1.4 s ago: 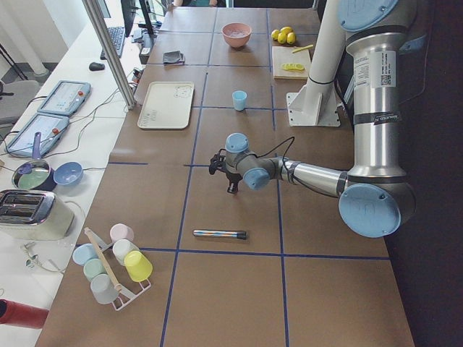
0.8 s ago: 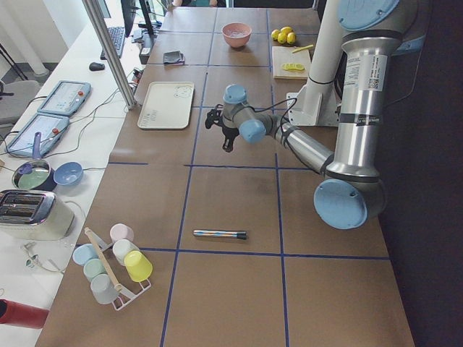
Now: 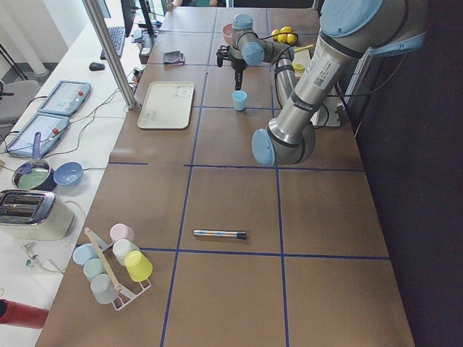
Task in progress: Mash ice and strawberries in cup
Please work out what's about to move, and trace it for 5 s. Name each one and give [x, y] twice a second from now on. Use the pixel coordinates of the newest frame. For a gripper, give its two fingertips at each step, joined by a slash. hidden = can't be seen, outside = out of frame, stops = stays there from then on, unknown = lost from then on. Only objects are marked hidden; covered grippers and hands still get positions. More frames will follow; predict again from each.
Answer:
robot's left gripper: [238, 90]/[238, 86] [241, 88]/[241, 84] [239, 91]/[239, 87] [240, 92]/[239, 82] [233, 100]/[235, 88] [205, 127]/[212, 114] [187, 168]/[197, 152] [198, 201]/[208, 181] [200, 227]/[207, 206] [203, 239]/[208, 219] [207, 241]/[212, 220]

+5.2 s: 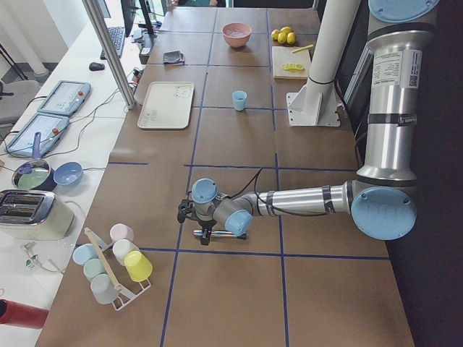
steel muddler with black tip: [220, 234] [220, 235] [220, 235] [210, 208] [198, 176] hidden hidden hidden hidden [236, 66] [237, 71]
robot's left gripper: [207, 241]/[212, 222] [208, 242]/[212, 224] [210, 237]/[211, 231] [205, 223]/[207, 217] [187, 167]/[190, 162] [180, 124]/[185, 120] [192, 89]/[198, 86] [212, 64]/[217, 62] [228, 50]/[234, 49] [235, 59]/[240, 58] [235, 64]/[240, 63]

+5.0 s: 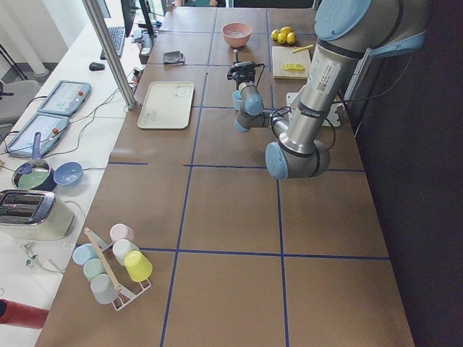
steel muddler with black tip: [237, 72] [238, 75] [239, 79] [240, 83] [236, 74] [232, 64] [234, 62] [233, 79] [228, 107] [220, 147] [212, 189]
robot's left gripper: [235, 64]/[240, 63] [236, 70]/[241, 69] [239, 75]/[244, 74] [239, 74]/[244, 73] [229, 67]/[234, 66] [227, 57]/[232, 56] [229, 52]/[234, 51] [230, 77]/[235, 75] [218, 104]/[222, 102] [197, 144]/[199, 140] [196, 193]/[198, 187]

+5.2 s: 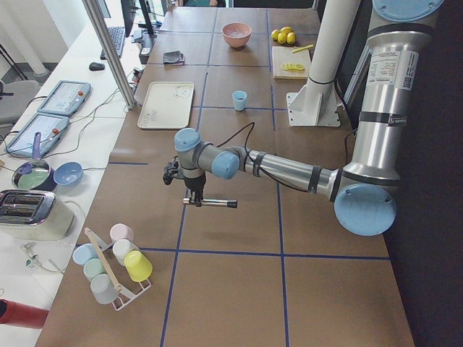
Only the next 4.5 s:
steel muddler with black tip: [210, 203] [214, 220] [216, 232] stops
robot's left gripper: [199, 206]/[201, 200] [204, 230]/[205, 224] [207, 238]/[208, 232] [207, 238]/[207, 231] [207, 237]/[209, 224] [207, 231]/[212, 210] [196, 244]/[205, 221] [195, 249]/[202, 223] stops

